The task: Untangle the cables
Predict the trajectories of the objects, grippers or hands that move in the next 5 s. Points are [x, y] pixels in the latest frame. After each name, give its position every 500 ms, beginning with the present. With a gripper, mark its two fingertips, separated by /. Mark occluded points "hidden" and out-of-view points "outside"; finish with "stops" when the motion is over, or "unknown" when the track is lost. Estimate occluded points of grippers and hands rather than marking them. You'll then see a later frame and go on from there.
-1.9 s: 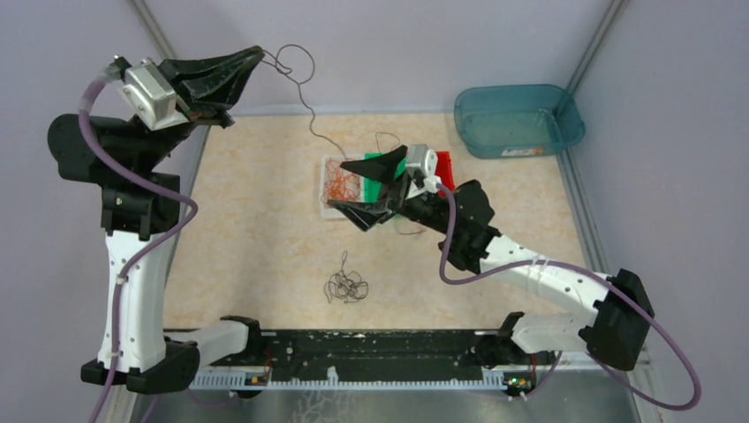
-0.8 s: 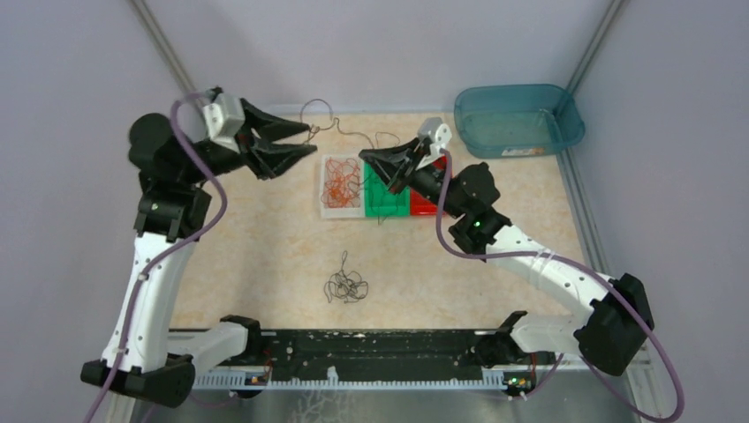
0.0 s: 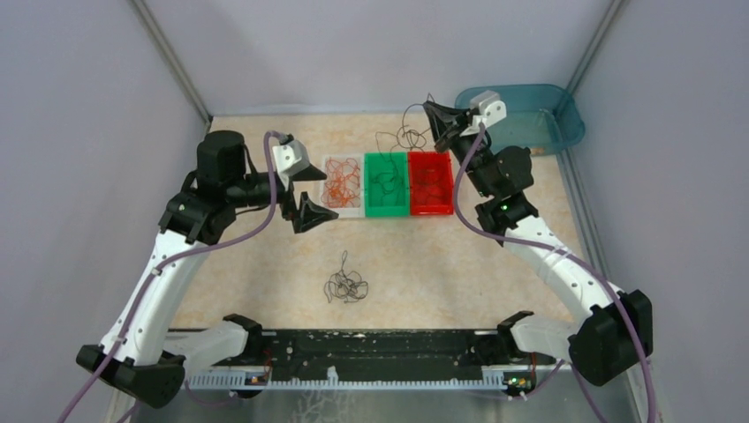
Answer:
thin brown cable: [412, 134] [420, 156] [428, 178] stops
long thin black cable: [345, 284] [345, 284] [345, 284] [345, 284] [345, 284] [345, 284] [344, 281] [342, 275] [326, 255] [322, 254] [327, 260]
short thin black cable: [346, 286] [346, 286] [346, 286] [346, 286] [346, 286] [346, 286] [345, 283] [343, 277] [326, 261] [322, 260] [329, 266]
robot's left gripper: [328, 177]/[338, 213] [326, 180]/[338, 215] [326, 179]/[338, 214] [326, 179]/[338, 214] [324, 195]/[335, 229] [323, 199]/[332, 233] [294, 197]/[309, 223] [297, 211]/[309, 241] [308, 219]/[315, 251] [315, 230]/[319, 252] [318, 238]/[318, 238]
robot's right gripper: [426, 101]/[427, 101] [439, 114]/[439, 114] [442, 132]/[442, 132] [438, 161]/[440, 160] [429, 153]/[444, 148] [409, 153]/[427, 144] [347, 287]/[352, 269] [344, 269]/[345, 269] [326, 237]/[326, 236] [318, 228]/[318, 228] [316, 231]/[316, 230]

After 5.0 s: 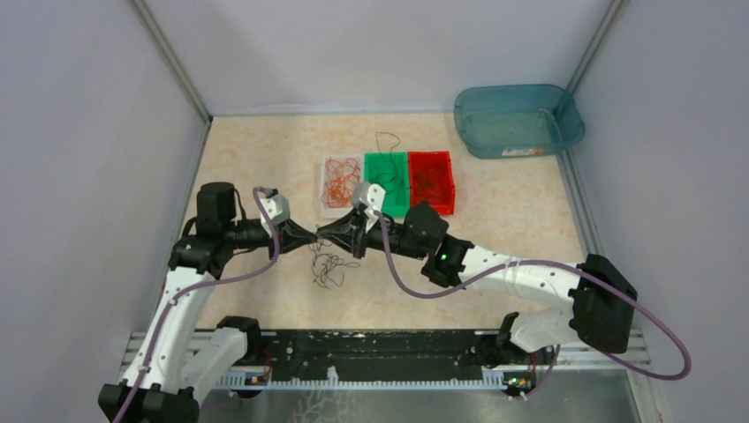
long thin black cable: [329, 262] [327, 241] [324, 232] [322, 231] [323, 222] [323, 215] [320, 209] [315, 199] [292, 149] [269, 103] [290, 106]
short thin black cable: [331, 268] [330, 255] [326, 254] [322, 264] [323, 260] [326, 247] [325, 248] [311, 263] [319, 286] [345, 301] [371, 308]
robot's left gripper: [318, 238]/[318, 238] [317, 232]/[317, 232] [317, 217]/[317, 217] [317, 214]/[317, 214] [315, 207]/[315, 207] [315, 204]/[315, 204] [313, 200]/[313, 200] [310, 186]/[310, 186] [290, 137]/[290, 137] [231, 63]/[231, 63] [284, 104]/[284, 104]
robot's right gripper: [316, 231]/[316, 230] [331, 230]/[343, 202] [333, 243]/[343, 212] [302, 253]/[305, 220] [315, 261]/[316, 243] [337, 251]/[344, 221] [302, 239]/[304, 218] [302, 238]/[302, 236] [317, 259]/[318, 258] [341, 280]/[342, 278] [353, 260]/[362, 239]

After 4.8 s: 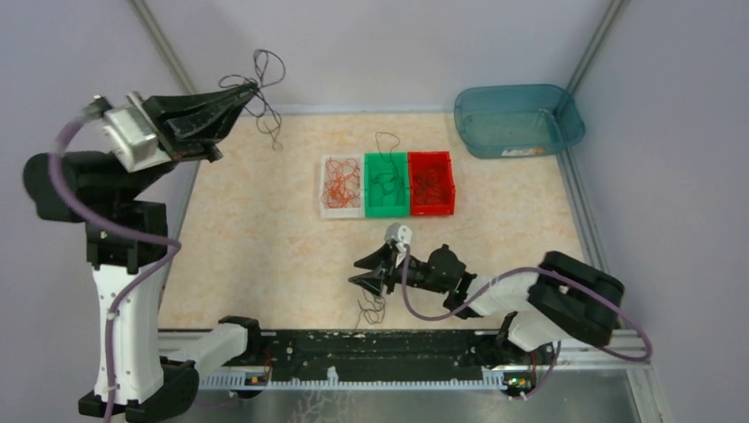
long thin black cable: [262, 93] [346, 132] [382, 130] [390, 146] [389, 173] [387, 180] stops
short thin black cable: [371, 308] [371, 307] [371, 307] [371, 307] [371, 307] [371, 307] [371, 310] [367, 309] [359, 277] [373, 216] [383, 176]
robot's left gripper: [256, 83]/[256, 83] [338, 126]/[338, 126] [379, 123]/[379, 123] [394, 134]/[394, 134] [380, 155]/[380, 156] [370, 123]/[386, 147] [282, 106]/[307, 122] [260, 139]/[285, 152] [261, 162]/[285, 173] [256, 166]/[282, 176] [257, 167]/[282, 177]
robot's right gripper: [349, 276]/[354, 263] [389, 222]/[405, 205] [414, 212]/[433, 200] [416, 214]/[435, 203] [418, 215]/[436, 205] [396, 232]/[417, 214] [366, 305]/[373, 279] [361, 316]/[363, 305] [356, 254]/[357, 254] [377, 168]/[377, 168] [382, 165]/[382, 165]

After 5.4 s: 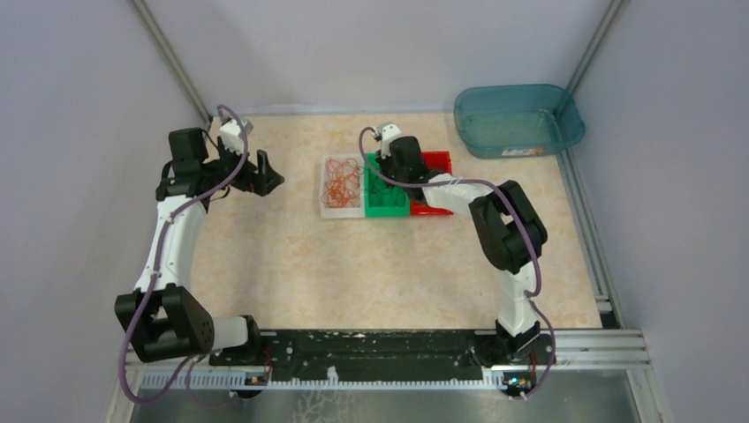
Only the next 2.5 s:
robot's left gripper: [257, 167]/[282, 177] [255, 167]/[280, 178] [260, 176]/[285, 186] [274, 211]/[298, 219] [267, 203]/[295, 212] [268, 199]/[296, 206]
robot's right gripper: [382, 171]/[383, 171] [376, 164]/[390, 156] [411, 154]/[447, 144] [498, 207]/[532, 220] [498, 207]/[532, 218] [495, 201]/[529, 210]

